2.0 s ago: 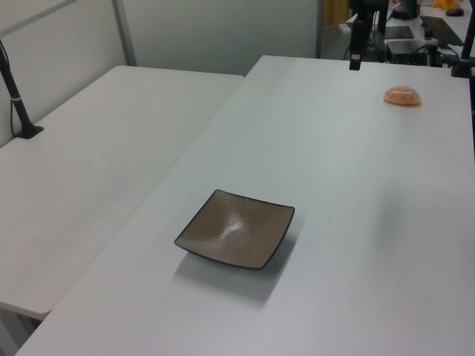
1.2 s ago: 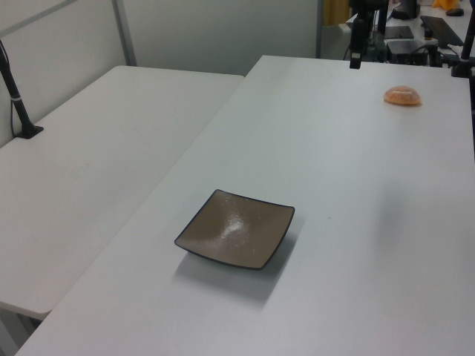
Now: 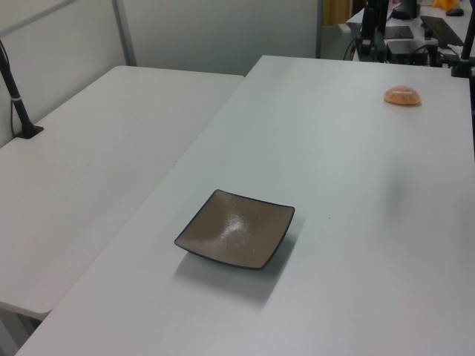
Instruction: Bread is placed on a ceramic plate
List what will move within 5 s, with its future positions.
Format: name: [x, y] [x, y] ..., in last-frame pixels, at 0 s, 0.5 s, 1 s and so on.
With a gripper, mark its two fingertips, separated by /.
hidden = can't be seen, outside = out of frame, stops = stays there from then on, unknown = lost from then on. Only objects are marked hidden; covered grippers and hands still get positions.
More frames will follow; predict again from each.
bread roll: [402, 96] [402, 96] [402, 96] [402, 96] [402, 96] [402, 96] [402, 96] [401, 95] [393, 85] [387, 60] [374, 53]
gripper: [368, 43]/[364, 55] [390, 24]/[385, 36] [402, 34]/[398, 46] [405, 64]/[400, 77] [410, 73]/[404, 87] [408, 88]/[401, 102] [407, 91]/[401, 103] [403, 96]/[402, 100] [393, 90]/[392, 93] [387, 63]/[386, 66] [375, 55]/[375, 57]

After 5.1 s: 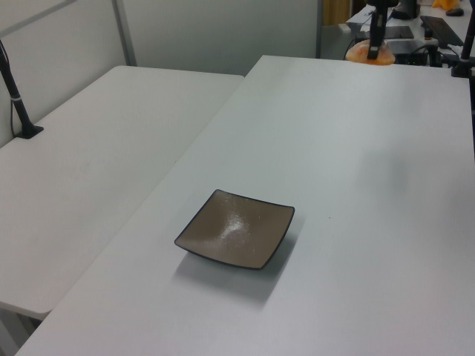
bread roll: [370, 53] [333, 77] [278, 125] [241, 176] [235, 213] [234, 222] [235, 230] stops
gripper: [371, 58]/[371, 61] [338, 80]/[337, 82] [273, 131]/[272, 134] [239, 177]/[237, 180] [236, 216]/[234, 220] [239, 214]/[233, 228] [235, 198]/[227, 216] [258, 137]/[249, 151] [333, 65]/[325, 75] [378, 40]/[366, 49] [359, 48]/[350, 58]

